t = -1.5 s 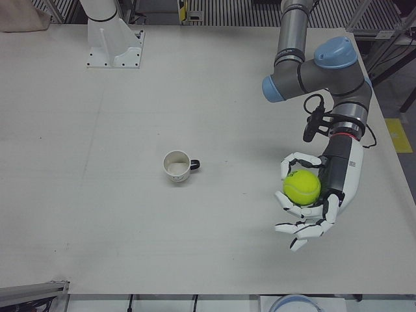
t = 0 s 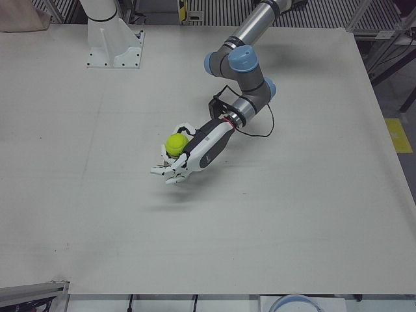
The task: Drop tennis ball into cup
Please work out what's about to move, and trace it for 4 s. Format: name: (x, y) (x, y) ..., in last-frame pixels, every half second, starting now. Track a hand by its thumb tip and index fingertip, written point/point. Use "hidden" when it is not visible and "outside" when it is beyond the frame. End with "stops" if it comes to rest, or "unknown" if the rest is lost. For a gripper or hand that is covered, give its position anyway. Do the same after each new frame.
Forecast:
yellow tennis ball: (177, 145) (182, 152) (182, 154) (180, 154) (179, 155) (178, 159) (178, 164) (178, 167) (179, 168)
white five-fingered robot hand: (174, 136)/(163, 147) (179, 143)/(169, 154) (178, 144)/(166, 160) (175, 145)/(162, 166) (172, 146)/(157, 172) (171, 146)/(160, 181) (170, 145)/(164, 190) (178, 148)/(179, 201) (196, 155)/(204, 212)

